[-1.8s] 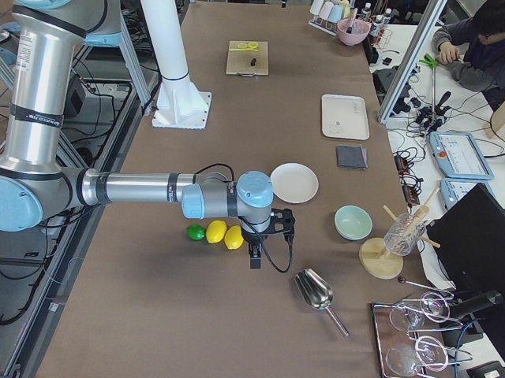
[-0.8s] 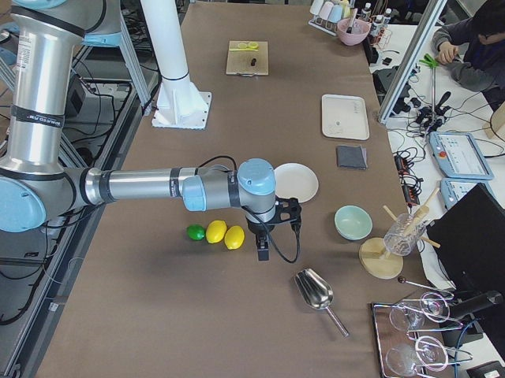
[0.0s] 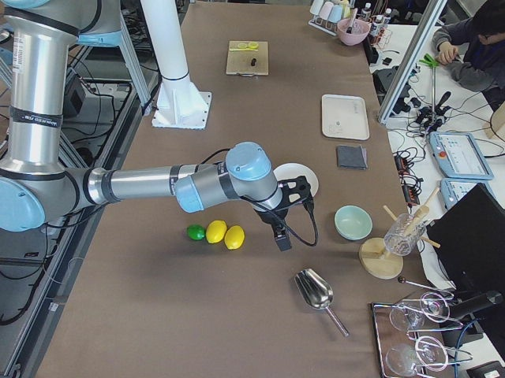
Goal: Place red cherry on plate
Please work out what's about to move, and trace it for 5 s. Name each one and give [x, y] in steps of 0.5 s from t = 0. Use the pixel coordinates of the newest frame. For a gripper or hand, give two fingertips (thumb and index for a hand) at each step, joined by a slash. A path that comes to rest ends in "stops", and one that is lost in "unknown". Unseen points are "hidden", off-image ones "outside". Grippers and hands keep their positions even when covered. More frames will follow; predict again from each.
round white plate: [294, 183] [294, 183] [294, 183] [294, 183] [294, 183] [294, 183] [294, 182] [294, 178] [295, 154] [294, 124] [290, 121]
robot's left gripper: outside outside/[298, 2] [301, 2]/[297, 8] [300, 2]/[297, 8] [301, 2]/[297, 8] [301, 2]/[297, 8] [301, 2]/[297, 8] [301, 2]/[297, 8] [300, 2]/[297, 8] [301, 2]/[297, 8] [299, 11]/[297, 16]
robot's right gripper: [282, 218]/[288, 245] [283, 205]/[283, 231] [289, 186]/[288, 207] [292, 178]/[291, 196] [287, 188]/[286, 202] [288, 196]/[287, 208] [289, 200]/[289, 202] [291, 197]/[290, 198] [292, 173]/[292, 173] [287, 134]/[286, 135] [278, 121]/[278, 122]

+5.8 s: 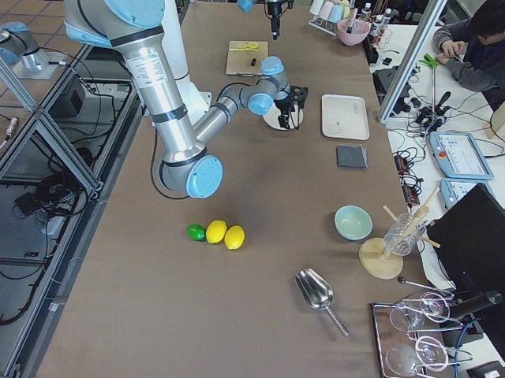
dark red cherry pair: [253, 62] [253, 62] [254, 62] [255, 61] [257, 59] [263, 64] [277, 84] [282, 95] [283, 102] [283, 110] [283, 110]
hand on the left: [461, 46]/[458, 54] [467, 35]/[468, 42] [467, 33]/[469, 39] [467, 33]/[468, 39] [464, 33]/[467, 39] [458, 48]/[455, 54] stops
robot's left gripper: [277, 36]/[274, 40] [263, 50]/[260, 54] [257, 54]/[254, 58] [255, 55]/[254, 57] [256, 54]/[256, 55] [263, 60]/[263, 61] [276, 79]/[276, 80] [285, 94]/[285, 94] [284, 94]/[284, 99] [292, 65]/[292, 73] [308, 12]/[305, 21]
robot's right gripper: [294, 112]/[289, 128] [313, 123]/[311, 140] [315, 127]/[313, 145] [314, 128]/[312, 146] [314, 128]/[312, 146] [314, 132]/[312, 149] [313, 152]/[314, 171] [299, 185]/[302, 208] [282, 211]/[283, 235] [277, 227]/[278, 253] [270, 240]/[271, 267]

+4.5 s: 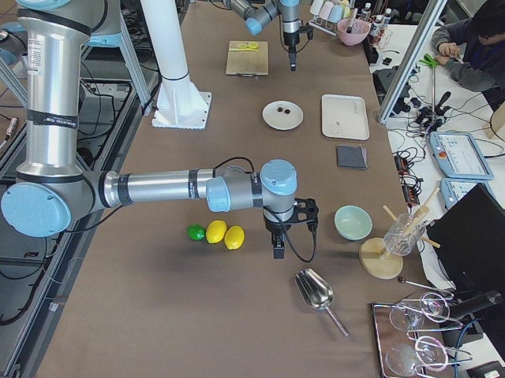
hand on the left: [458, 50]/[456, 55] [458, 50]/[456, 55] [458, 50]/[456, 55] [458, 50]/[456, 55] [458, 50]/[455, 56] [458, 50]/[454, 56] [458, 50]/[454, 56] [457, 50]/[454, 56] [456, 49]/[452, 56] [454, 49]/[450, 55] [443, 53]/[437, 60]
robot's left gripper: [294, 62]/[293, 69] [308, 9]/[305, 18] outside outside stops
robot's right gripper: [276, 228]/[278, 254] [269, 240]/[270, 268] [268, 244]/[269, 271] stops

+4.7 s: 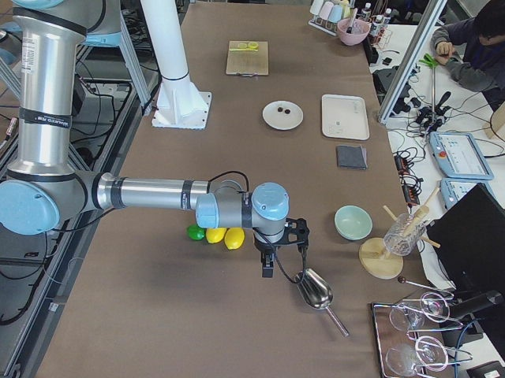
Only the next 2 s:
green-handled reacher tool: [433, 91] [432, 91] [434, 89] [445, 58] [457, 25]
hand on the left: [454, 49]/[450, 55] [437, 55]/[431, 62] [436, 54]/[431, 61] [439, 49]/[434, 55] [442, 43]/[436, 49]

